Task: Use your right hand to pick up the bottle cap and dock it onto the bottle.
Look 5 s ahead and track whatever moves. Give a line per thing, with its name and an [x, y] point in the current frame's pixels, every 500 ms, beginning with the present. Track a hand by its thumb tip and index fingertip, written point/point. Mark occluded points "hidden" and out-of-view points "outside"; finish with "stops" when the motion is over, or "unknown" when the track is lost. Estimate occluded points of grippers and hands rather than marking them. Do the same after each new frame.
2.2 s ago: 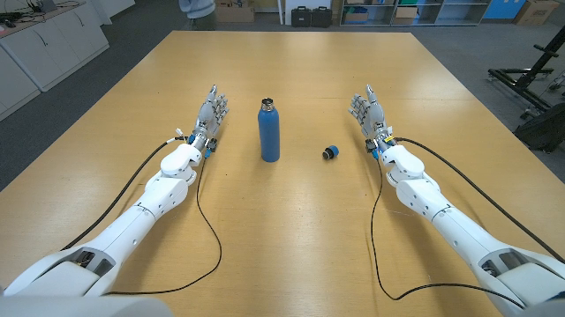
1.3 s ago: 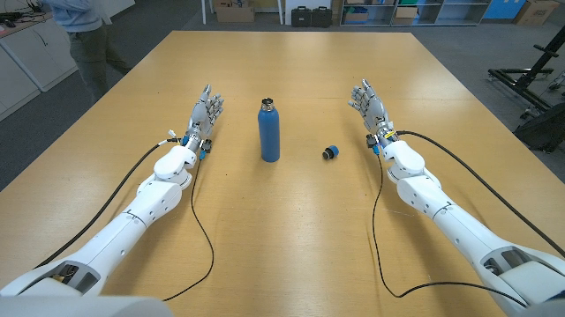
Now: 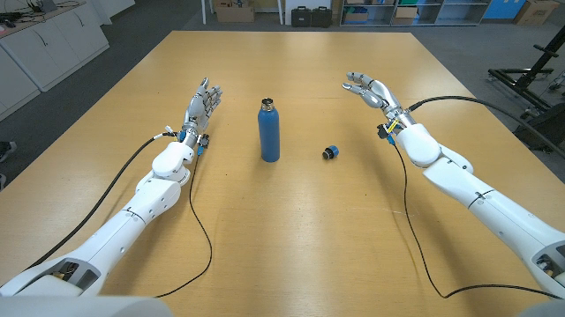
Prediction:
left robot hand: [206, 78]/[218, 87] [208, 80]/[221, 88] [210, 80]/[222, 88] [212, 81]/[224, 89] [213, 81]/[225, 89] [214, 80]/[227, 89] [216, 78]/[228, 87] [218, 78]/[230, 87] stops
right robot hand: [343, 85]/[347, 74] [340, 95]/[344, 80] [339, 101]/[339, 84] [339, 106]/[334, 86] [338, 112]/[328, 89] [335, 122]/[322, 101] [338, 131]/[322, 111] [340, 138]/[322, 119] [339, 144]/[320, 126] [339, 148]/[319, 131] [340, 151]/[321, 135]

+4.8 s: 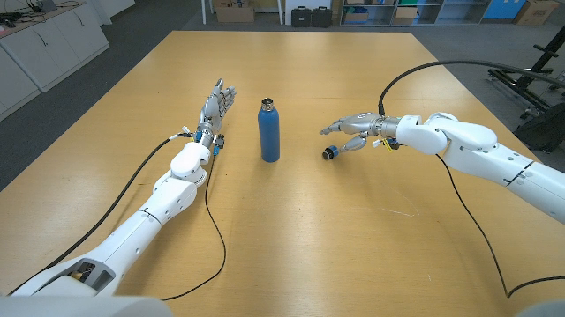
blue bottle cap: [330, 152] [330, 152] [330, 152] [330, 152] [330, 152] [330, 152] [331, 151] [332, 144] [331, 131] [330, 117] [328, 102]
right robot hand: [339, 151]/[320, 133] [342, 152]/[322, 137] [341, 152]/[321, 139] [340, 155]/[322, 141] [339, 156]/[323, 145] [338, 157]/[324, 148] [338, 156]/[326, 148] [338, 149]/[328, 140] [337, 136]/[327, 126] [336, 122]/[325, 111] [334, 107]/[323, 96]

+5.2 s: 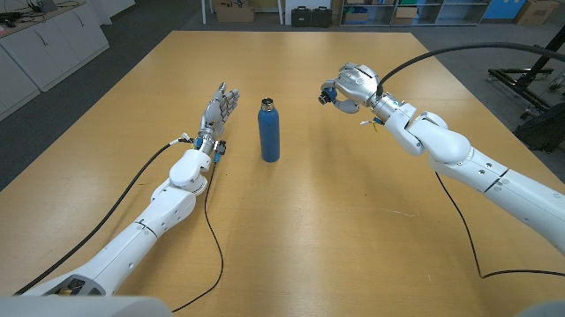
blue bottle cap: [328, 96] [319, 83] [307, 74] [291, 71] [279, 73] [271, 77] [265, 81] [268, 86] [269, 87] stops
right robot hand: [334, 101]/[322, 90] [325, 89]/[313, 77] [314, 80]/[301, 67] [299, 77]/[284, 63] [287, 77]/[271, 64] [279, 80]/[262, 69] [273, 84]/[255, 74] [277, 88]/[258, 80] [278, 89]/[259, 81] stops

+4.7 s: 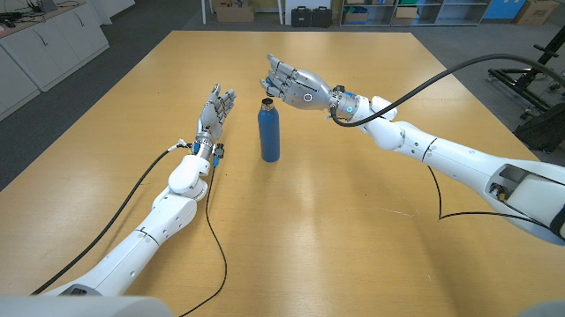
blue bottle cap: [271, 89] [269, 91] [267, 93] [267, 93] [267, 94] [267, 96] [266, 98] stops
right robot hand: [279, 91]/[261, 83] [277, 93]/[259, 85] [275, 94]/[257, 87] [275, 95]/[257, 88] [275, 96]/[257, 90] [275, 97]/[257, 91] [275, 99]/[256, 93] [273, 100]/[254, 95] [273, 102]/[252, 96] [273, 104]/[249, 97] [273, 103]/[246, 95]

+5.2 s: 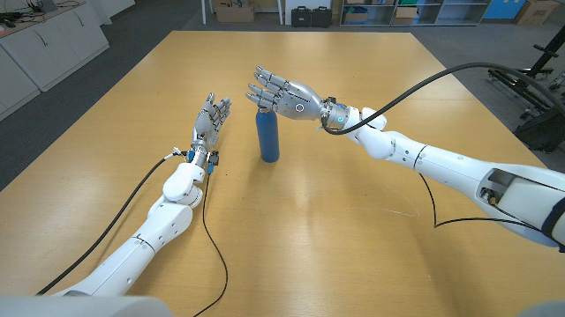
right robot hand: [274, 102]/[245, 94] [275, 100]/[247, 91] [276, 99]/[248, 89] [276, 99]/[248, 88] [280, 98]/[254, 86] [287, 96]/[263, 79] [294, 92]/[275, 70] [315, 96]/[308, 74] [336, 99]/[341, 79] [349, 105]/[355, 88] [357, 109]/[360, 93]

